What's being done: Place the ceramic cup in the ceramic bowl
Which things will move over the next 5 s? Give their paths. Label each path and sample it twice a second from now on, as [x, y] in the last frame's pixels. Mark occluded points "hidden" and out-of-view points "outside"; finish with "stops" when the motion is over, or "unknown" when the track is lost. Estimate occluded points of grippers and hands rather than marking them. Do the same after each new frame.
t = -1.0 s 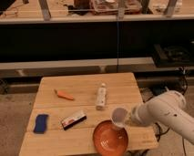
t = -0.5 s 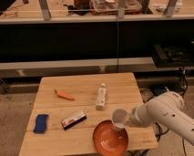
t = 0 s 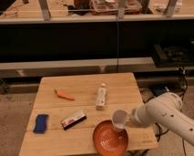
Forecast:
white ceramic cup: [119, 121] [120, 121] [120, 123] [120, 123] [120, 124] [120, 124] [119, 125] [119, 125] stops

